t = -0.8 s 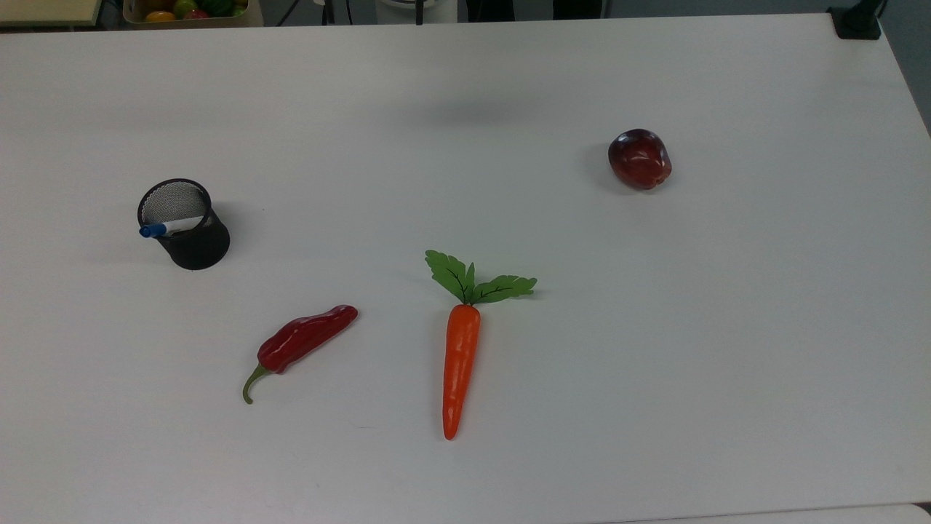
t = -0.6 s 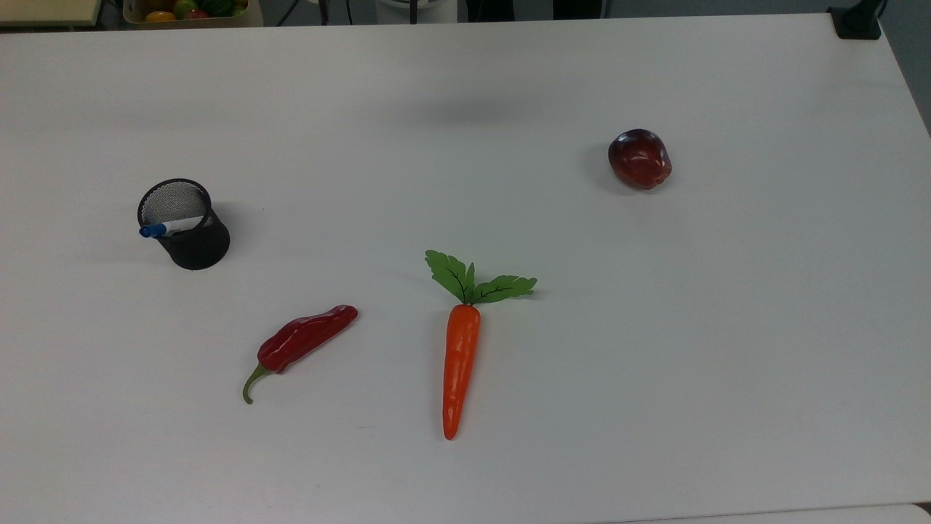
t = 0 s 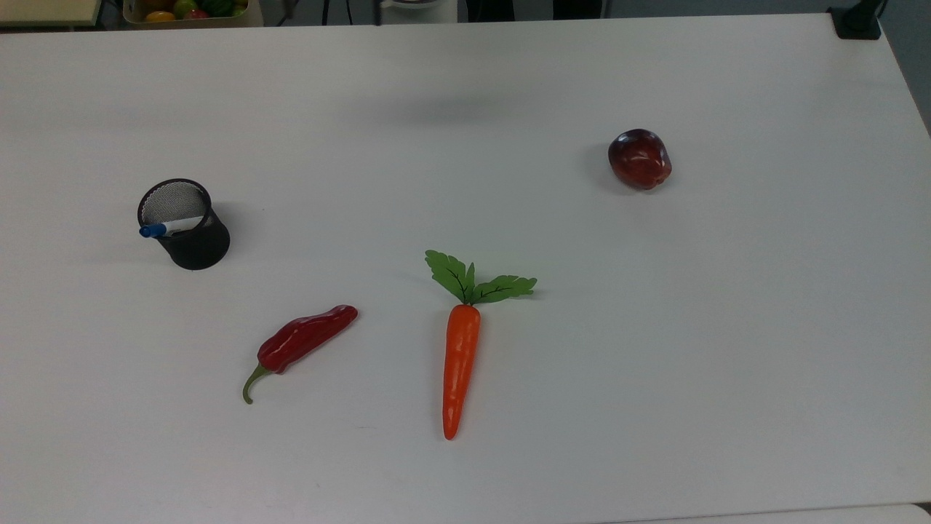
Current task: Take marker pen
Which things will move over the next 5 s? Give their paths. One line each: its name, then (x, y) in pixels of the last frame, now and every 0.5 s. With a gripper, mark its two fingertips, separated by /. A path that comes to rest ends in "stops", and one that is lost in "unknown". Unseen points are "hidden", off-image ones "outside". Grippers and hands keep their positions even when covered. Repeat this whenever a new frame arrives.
white marker pen with blue cap: (172, 227) (172, 227) (172, 227) (172, 227) (172, 227) (168, 225) (143, 212) (119, 177) (201, 157) (326, 140) (415, 137)
gripper: (297, 16)/(377, 22) (175, 57)/(254, 75) (120, 149)/(190, 171) (128, 212)/(180, 228) (136, 232)/(164, 242) (141, 236)/(155, 240) (120, 224)/(133, 229) (78, 173)/(93, 179) (151, 160)/(166, 165) (329, 155)/(344, 157) (411, 162)/(425, 162)

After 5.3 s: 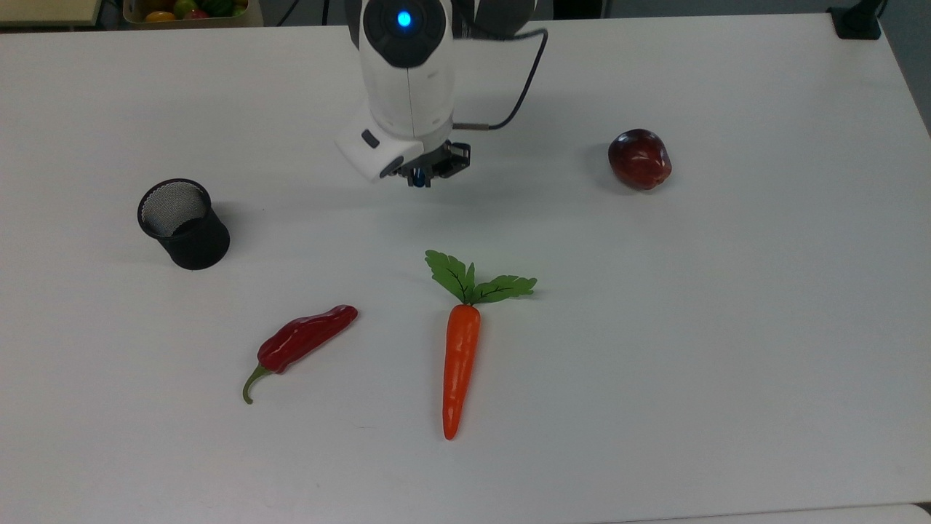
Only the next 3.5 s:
white marker pen with blue cap: (419, 154) (420, 178) (420, 189) stops
gripper: (414, 184)/(427, 184) (412, 209)/(430, 210) (394, 206)/(454, 211) (417, 158)/(488, 160) (366, 35)/(445, 36) outside (309, 5)/(391, 5) unknown

